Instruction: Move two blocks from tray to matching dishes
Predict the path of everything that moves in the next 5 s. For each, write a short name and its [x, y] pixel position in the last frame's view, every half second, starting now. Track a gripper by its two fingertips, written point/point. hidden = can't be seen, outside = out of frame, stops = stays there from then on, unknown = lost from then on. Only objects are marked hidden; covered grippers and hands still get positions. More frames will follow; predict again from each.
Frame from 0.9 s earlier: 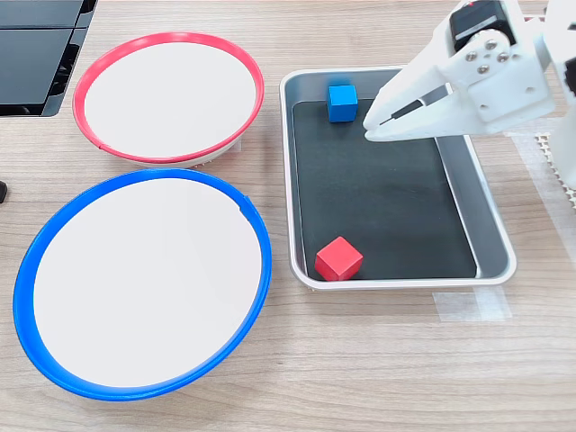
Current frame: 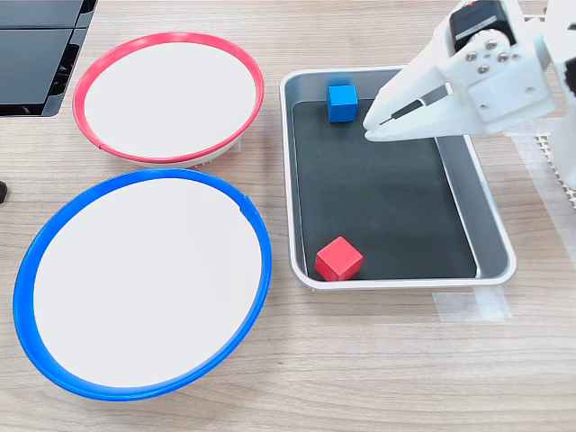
blue cube: [342, 104] [342, 104] [342, 104] [342, 104] [373, 131] [383, 148] [383, 148] [383, 148] [226, 250] [150, 298] [151, 245]
white robot gripper: [365, 127]/[366, 137] [358, 111]/[372, 115] [351, 95]/[377, 94] [338, 85]/[375, 81] [338, 95]/[348, 95] [338, 90]/[358, 78] [364, 143]/[379, 112] [376, 166]/[383, 137] [205, 261]/[237, 236] [159, 289]/[196, 267] [305, 188]/[324, 174]

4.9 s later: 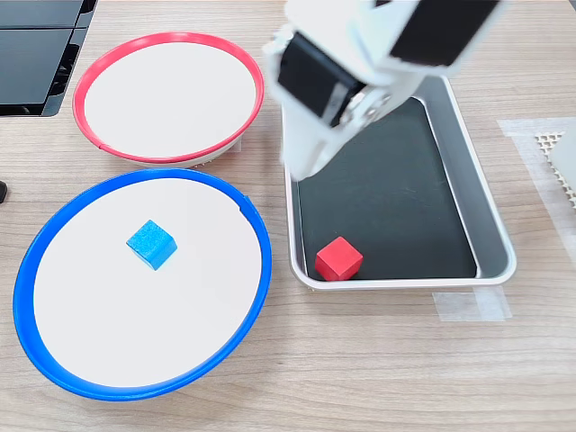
red cube: [338, 259] [338, 259] [338, 259] [341, 259] [363, 243] [316, 48] [226, 93] [173, 121] stops
white robot gripper: [296, 178]/[311, 169] [338, 226]/[380, 193] [307, 268]/[358, 230] [321, 272]/[356, 244] [348, 256]/[375, 231] [298, 51]/[337, 27] [189, 46]/[247, 40] [189, 47]/[231, 56] [315, 84]/[316, 96] [362, 132]/[363, 142] [366, 137]/[368, 147]

